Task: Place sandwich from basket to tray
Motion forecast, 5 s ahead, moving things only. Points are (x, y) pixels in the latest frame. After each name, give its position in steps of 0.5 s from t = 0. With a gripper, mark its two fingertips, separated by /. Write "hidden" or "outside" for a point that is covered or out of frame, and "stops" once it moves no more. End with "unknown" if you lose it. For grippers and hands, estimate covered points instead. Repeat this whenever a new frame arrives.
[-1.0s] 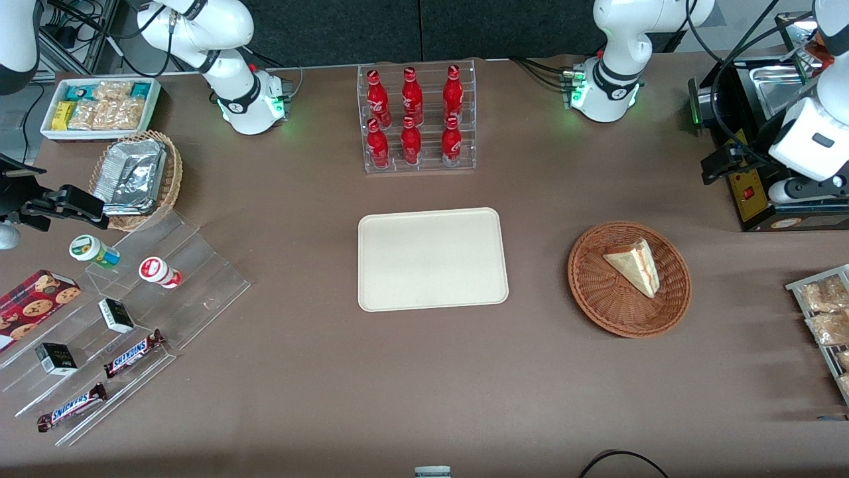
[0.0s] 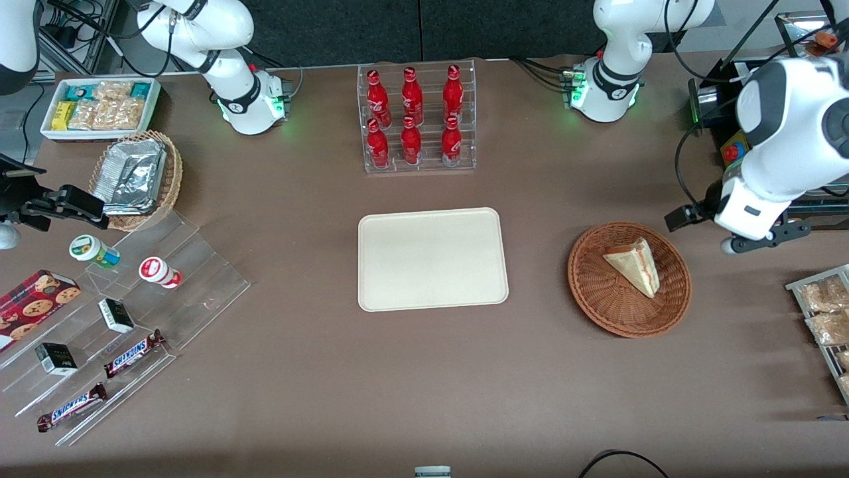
wrapped triangular sandwich: (635, 266) (635, 266) (635, 266) (635, 266) (635, 266) (634, 263) (603, 259) (539, 256) (495, 259) (469, 261) (443, 263)
gripper: (672, 227)/(714, 215) (652, 250)/(682, 228) (637, 263)/(661, 237) (629, 268)/(652, 243) (628, 262)/(638, 250) (631, 252)/(637, 246) (608, 247)/(614, 243) (534, 234)/(540, 232) (479, 233)/(485, 231) (443, 234)/(449, 233) (437, 246)/(443, 245)

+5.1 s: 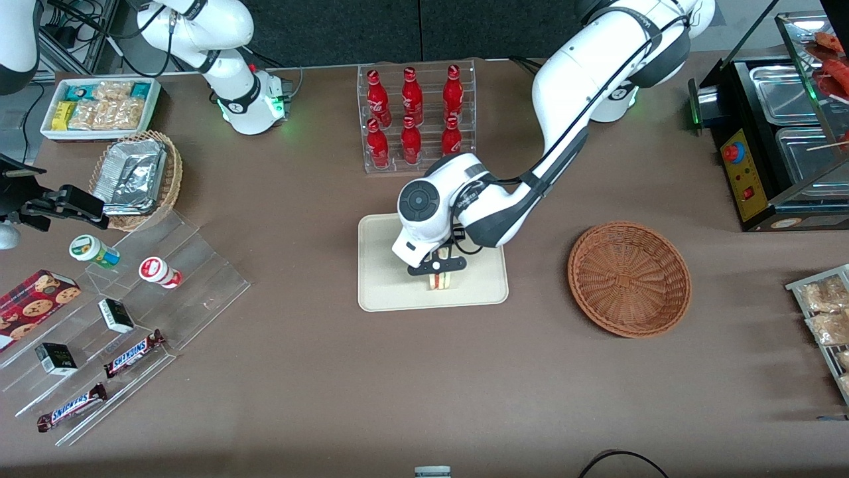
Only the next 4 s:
gripper: (438, 247)/(444, 246) (437, 249)/(442, 248) (428, 250)/(450, 247) (428, 255)/(463, 247) (480, 280)/(517, 267) (546, 290)/(586, 277) (604, 260)/(651, 253) (648, 201)/(699, 202) (696, 156)/(752, 153)

